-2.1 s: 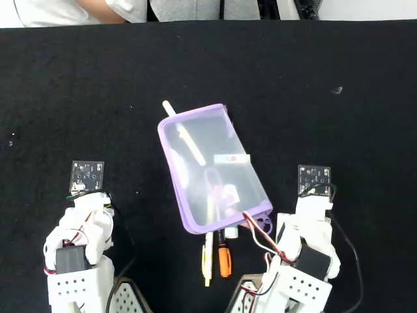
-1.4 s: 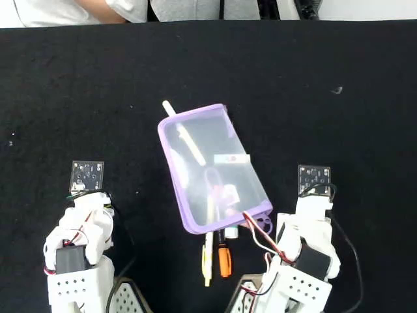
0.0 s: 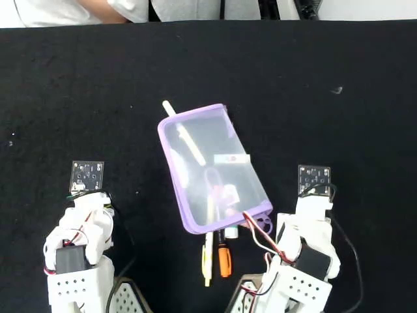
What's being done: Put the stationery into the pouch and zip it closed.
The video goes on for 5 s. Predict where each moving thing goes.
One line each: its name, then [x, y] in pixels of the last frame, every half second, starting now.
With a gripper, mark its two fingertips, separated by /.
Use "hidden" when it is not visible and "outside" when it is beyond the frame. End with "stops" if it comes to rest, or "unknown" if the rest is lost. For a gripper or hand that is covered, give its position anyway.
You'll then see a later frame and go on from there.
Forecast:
right gripper: [304, 203]/[309, 203] [304, 203]/[309, 203] [304, 203]/[309, 203] [304, 203]/[309, 203] [305, 198]/[311, 198] [311, 187]/[316, 188] [317, 177]/[323, 179] [306, 160]/[321, 161] [281, 142]/[310, 140] [248, 129]/[282, 121] [235, 142]/[269, 128]

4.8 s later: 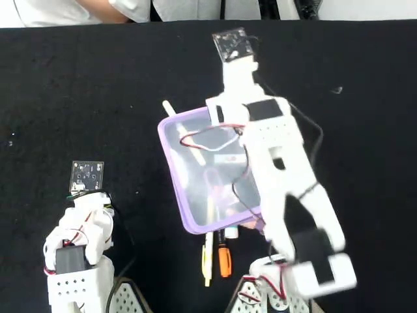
translucent purple zipper pouch: [212, 168] [212, 168] [212, 168] [211, 168] [210, 168] [208, 168] [204, 167] [201, 161] [201, 152] [208, 151] [214, 149]
right gripper: [228, 127]/[263, 116] [246, 164]/[278, 147] [257, 200]/[285, 177] [255, 209]/[283, 185] [253, 217]/[281, 193] [251, 226]/[278, 201] [248, 224]/[263, 210] [250, 210]/[258, 204] [262, 188]/[268, 183] [275, 183]/[281, 178] [284, 180]/[291, 174]

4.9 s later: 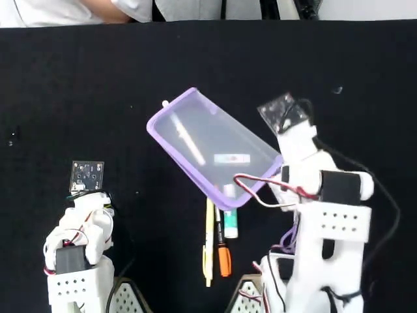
translucent purple zipper pouch: [214, 149] [214, 149] [214, 149] [214, 149] [214, 143] [217, 125] [242, 96] [284, 67] [386, 60] [340, 80] [295, 99]
white pen: [184, 133] [184, 133] [184, 133] [184, 133] [184, 133] [186, 133] [194, 130] stops
right gripper: [285, 179]/[291, 173] [283, 185]/[291, 179] [281, 191]/[290, 184] [281, 191]/[291, 183] [290, 160]/[296, 156] [286, 108]/[293, 104] [282, 53]/[289, 50] [338, 18]/[346, 16] outside outside [267, 98]/[275, 95]

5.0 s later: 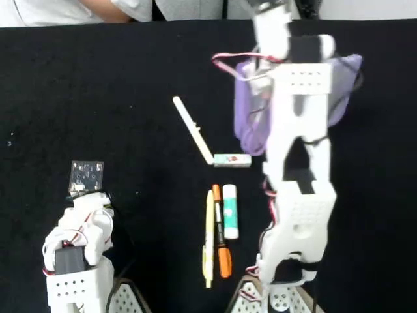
translucent purple zipper pouch: [295, 99] [282, 115] [270, 130] [270, 135] [270, 136] [270, 137] [269, 138] [266, 142] [263, 148] [276, 146] [286, 139]
left gripper: [100, 198]/[106, 199] [100, 198]/[106, 199] [100, 198]/[106, 199] [100, 198]/[106, 199] [115, 197]/[121, 199] [139, 192]/[144, 194] [188, 173]/[192, 176] [205, 168]/[213, 175] [186, 161]/[202, 172] [184, 163]/[200, 174] [186, 166]/[201, 177]
right gripper: [267, 98]/[275, 95] [257, 134]/[264, 130] [247, 171]/[253, 165] [243, 182]/[249, 176] [243, 183]/[249, 177] [245, 183]/[251, 177] [246, 184]/[252, 178] [245, 188]/[251, 182] [249, 193]/[255, 188] [277, 188]/[283, 182] [299, 178]/[305, 172]

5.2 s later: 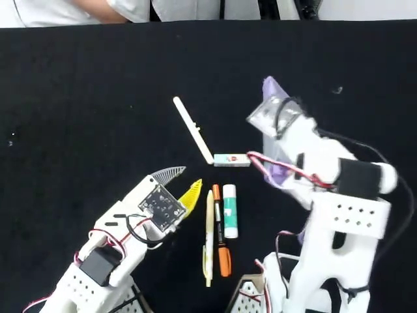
translucent purple zipper pouch: [287, 137] [295, 128] [294, 126] [293, 120] [292, 115] [299, 116] [320, 119] [316, 121] [302, 124] [280, 135] [289, 131]
right gripper: [304, 176]/[309, 170] [326, 160]/[332, 153] [325, 144]/[329, 137] [325, 127]/[328, 118] [326, 116]/[330, 107] [337, 118]/[340, 109] [354, 139]/[359, 131] [324, 140]/[332, 137] [306, 131]/[321, 131] [317, 109]/[333, 108] [343, 110]/[356, 109]

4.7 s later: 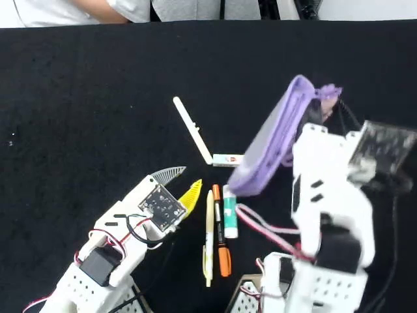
translucent purple zipper pouch: [272, 139] [300, 126] [324, 114] [326, 114] [336, 128] [343, 150] [346, 173] [364, 152] [386, 119] [360, 80] [326, 76]
right gripper: [321, 100]/[338, 99] [358, 116]/[369, 115] [390, 130]/[397, 128] [399, 139]/[406, 136] outside outside outside outside outside outside [401, 42]/[409, 41]

